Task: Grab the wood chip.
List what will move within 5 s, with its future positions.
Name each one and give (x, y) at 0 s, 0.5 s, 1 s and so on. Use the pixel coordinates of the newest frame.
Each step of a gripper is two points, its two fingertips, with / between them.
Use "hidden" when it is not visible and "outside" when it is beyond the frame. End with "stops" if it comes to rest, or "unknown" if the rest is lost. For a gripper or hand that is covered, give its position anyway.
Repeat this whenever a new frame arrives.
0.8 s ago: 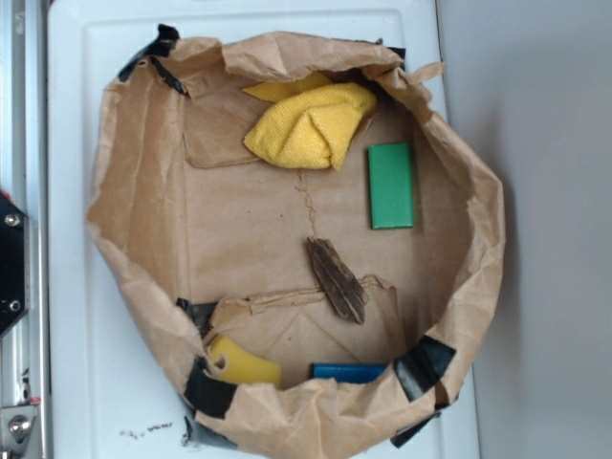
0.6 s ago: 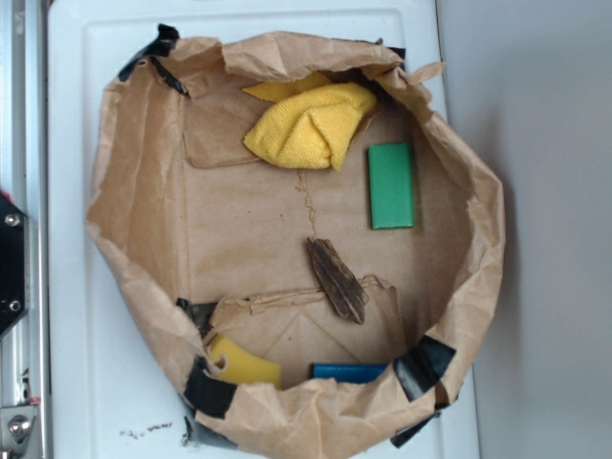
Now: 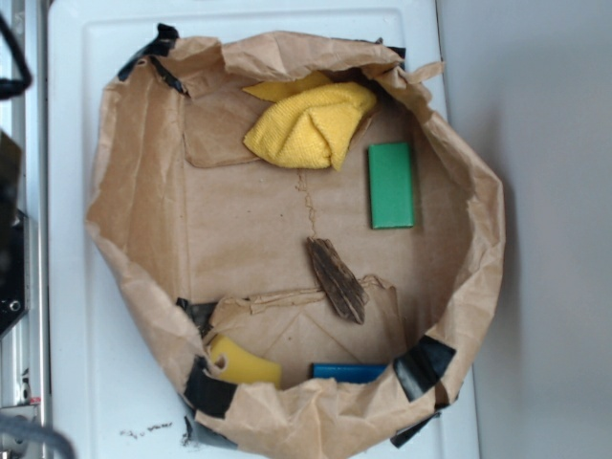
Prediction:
brown wood chip: (336, 280) (336, 280) (336, 280) (336, 280) (336, 280) (336, 280) (336, 277) (334, 274) (338, 265) (324, 245) (318, 240)
green block: (390, 186) (390, 186) hidden (390, 186) hidden hidden hidden (377, 173) hidden hidden (374, 173)
black robot gripper: outside outside (260, 361)/(359, 191) (316, 327)/(394, 177) (329, 314)/(394, 182) (322, 313)/(378, 194) (349, 330)/(387, 220) (350, 330)/(388, 222) (356, 316)/(394, 210) (344, 306)/(380, 188) (303, 281)/(329, 159)

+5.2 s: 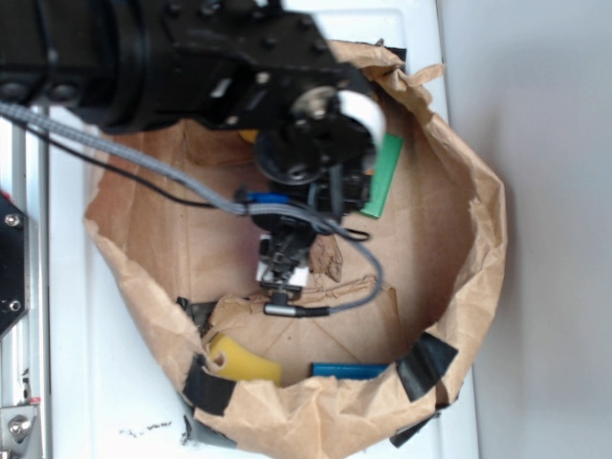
brown wood chip: (318, 240) (318, 240) (318, 240) (318, 240) (318, 240) (319, 241) (320, 244) (320, 237) (319, 230) (306, 197) (317, 170)
green block: (374, 173) (372, 173) (373, 175) (374, 176) (374, 176) hidden hidden hidden (367, 153) (367, 153) hidden
black robot gripper: (285, 270)/(306, 148) (281, 256)/(300, 139) (265, 258)/(306, 148) (257, 260)/(308, 154) (256, 250)/(340, 187) (269, 254)/(365, 212) (290, 269)/(381, 227) (298, 264)/(372, 227) (306, 259)/(363, 228) (302, 239)/(329, 188) (335, 201)/(344, 148)

